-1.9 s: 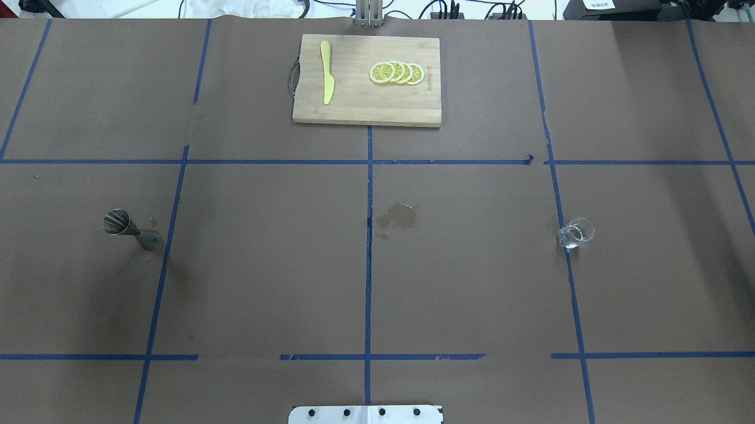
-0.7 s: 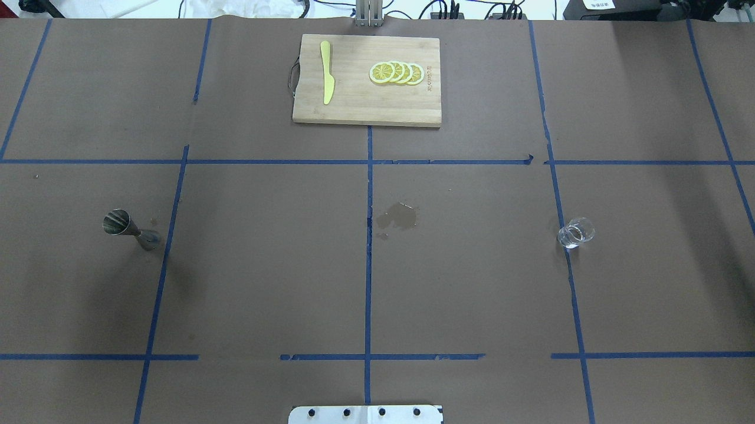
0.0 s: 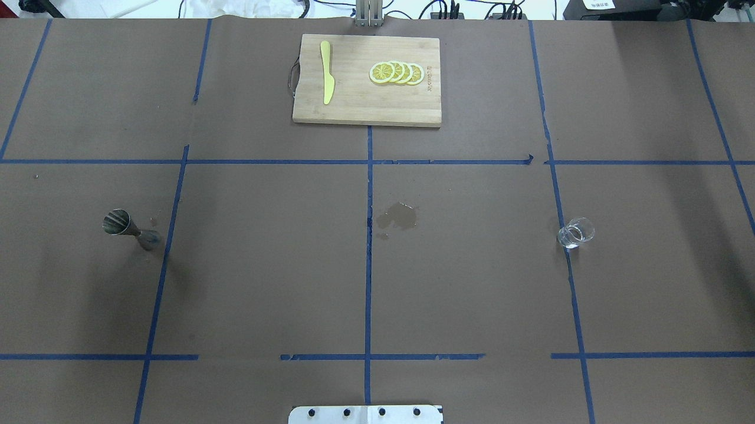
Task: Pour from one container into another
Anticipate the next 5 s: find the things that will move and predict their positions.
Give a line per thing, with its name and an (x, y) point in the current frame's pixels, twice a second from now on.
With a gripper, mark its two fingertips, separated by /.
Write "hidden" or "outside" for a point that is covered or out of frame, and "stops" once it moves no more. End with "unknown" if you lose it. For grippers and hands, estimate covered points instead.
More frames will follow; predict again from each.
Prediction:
robot's left gripper: outside outside outside (10, 169)/(51, 173) (8, 204)/(47, 207) (5, 220)/(48, 225) (37, 250)/(76, 254) (49, 270)/(90, 276) (70, 274)/(114, 282) (100, 275)/(143, 281) (103, 269)/(147, 277)

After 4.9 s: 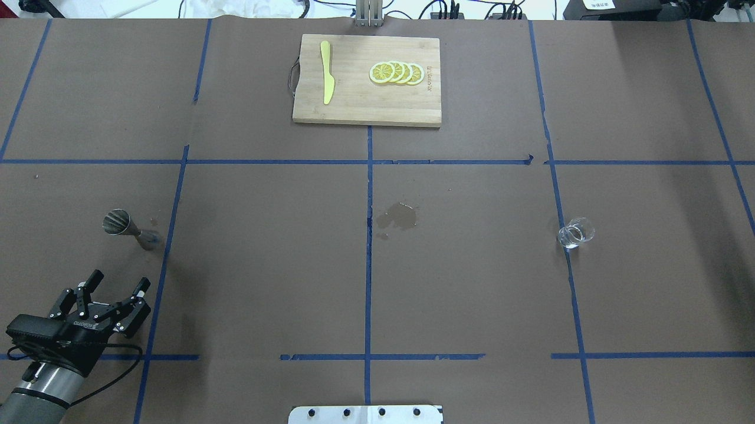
robot's left gripper: (103, 272)/(147, 279) (106, 251)/(152, 257) (109, 236)/(155, 241) (121, 229)/(165, 232) (121, 222)/(165, 224) (127, 218)/(163, 221) (131, 217)/(153, 218) (136, 215)/(146, 216) (134, 214)/(144, 215) (134, 212)/(143, 213) (154, 210)/(164, 212)
robot's right gripper: outside outside outside outside outside outside outside outside outside outside (751, 138)/outside

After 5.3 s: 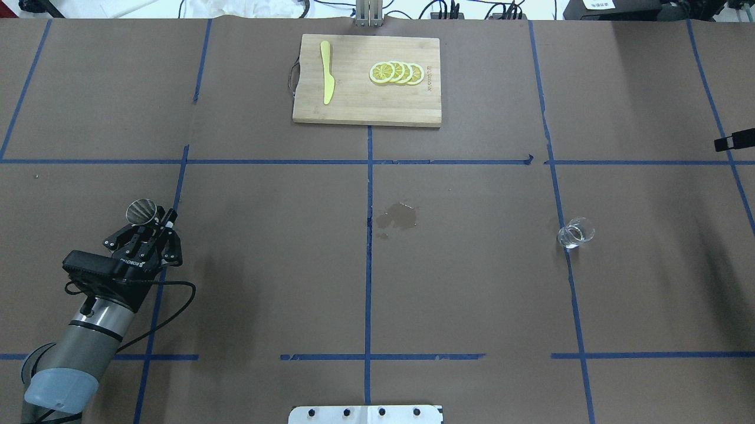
robot's right gripper: (714, 147)/(750, 142) (648, 174)/(685, 174) (600, 208)/(641, 207) (566, 252)/(612, 246) (550, 263)/(597, 257) (547, 263)/(593, 259) (554, 254)/(600, 251) (553, 245)/(598, 243) (557, 237)/(601, 236) (555, 234)/(599, 233) (550, 228)/(594, 228)

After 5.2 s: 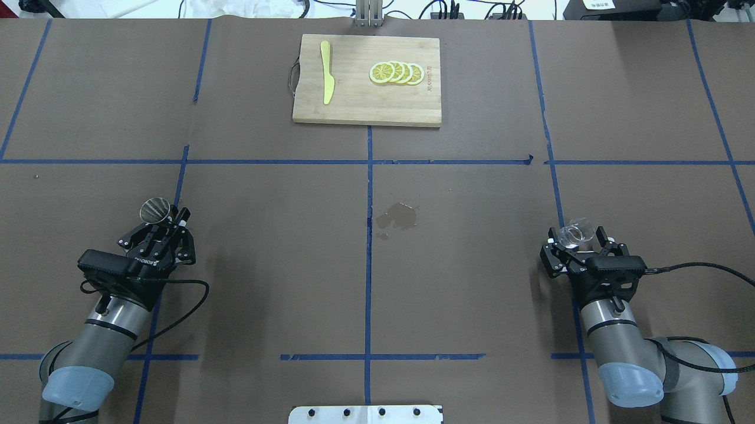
steel jigger: (166, 220) (166, 220) (166, 220) (166, 220) (166, 220) (189, 219) (224, 221) (268, 224) (305, 212) (337, 202) (358, 200)
small clear glass cup: (576, 233) (576, 233) (575, 233) (564, 227) (549, 219) (517, 208) (488, 196) (462, 185) (446, 187) (426, 194) (407, 188)
robot's left gripper: (178, 208)/(188, 210) (178, 208)/(188, 210) (178, 208)/(187, 210) (178, 207)/(188, 209) (178, 208)/(188, 210) (196, 207)/(205, 209) (235, 208)/(244, 211) (276, 214)/(285, 219) (317, 203)/(326, 209) (352, 193)/(360, 200) (374, 193)/(382, 199)
robot's right gripper: (551, 227)/(596, 227) (552, 226)/(594, 226) (553, 224)/(585, 224) (557, 222)/(580, 222) (532, 210)/(555, 208) (498, 197)/(523, 193) (467, 186)/(494, 181) (442, 177)/(471, 171) (427, 179)/(458, 170) (405, 190)/(435, 177) (389, 187)/(419, 172)

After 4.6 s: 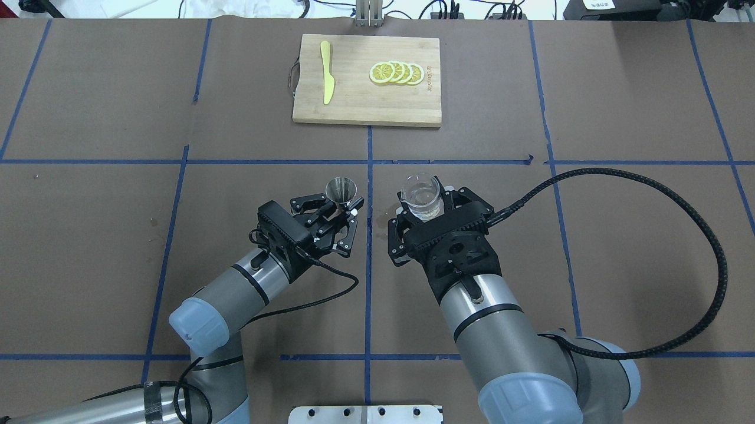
steel jigger: (342, 200) (361, 200) hidden hidden hidden hidden hidden hidden hidden hidden hidden
small clear glass cup: (422, 196) (404, 186) (399, 177) (398, 168) (398, 165) stops
robot's left gripper: (356, 193)/(364, 200) (376, 193)/(384, 200) (383, 194)/(390, 201) (387, 194)/(394, 201) stops
robot's right gripper: (402, 190)/(432, 177) (387, 186)/(416, 171) (382, 176)/(411, 160) (388, 169)/(416, 152) (388, 168)/(414, 150) (390, 168)/(415, 149) (394, 168)/(417, 147) (397, 164)/(418, 141) (398, 163)/(419, 140) stops

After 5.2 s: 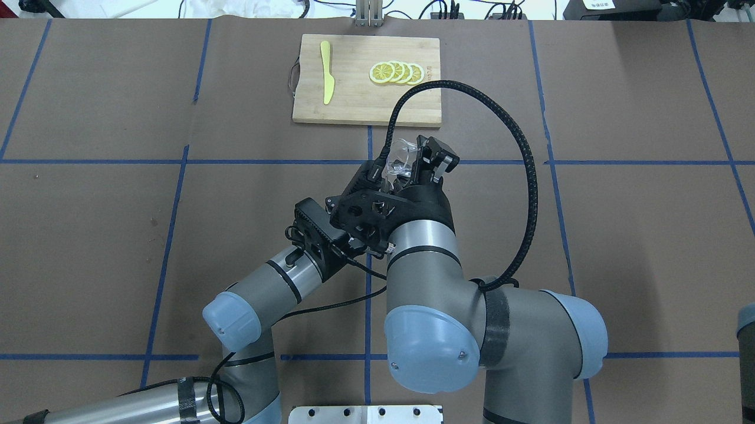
steel jigger: hidden hidden (377, 198) (377, 198) (377, 198) (377, 198) (377, 198) hidden (357, 199) (318, 197) (258, 194)
small clear glass cup: (400, 159) (399, 159) (399, 159) (399, 157) (399, 155) (397, 158) (396, 160) (398, 159) (407, 155) (436, 159) (483, 169)
robot's left gripper: (391, 195)/(399, 201) (392, 194)/(401, 201) (393, 194)/(401, 201) (393, 194)/(401, 201) (393, 194)/(401, 201) (393, 194)/(401, 201) (394, 194)/(402, 201) (392, 193)/(400, 200) (374, 193)/(382, 200) (346, 188)/(354, 195) (298, 182)/(307, 188)
robot's right gripper: (403, 160)/(421, 136) (403, 161)/(420, 137) (402, 161)/(418, 136) (403, 157)/(417, 131) (404, 156)/(417, 130) (403, 156)/(416, 130) (394, 161)/(412, 136) (390, 158)/(411, 135) (399, 155)/(426, 136) (416, 160)/(447, 147) (456, 170)/(486, 161)

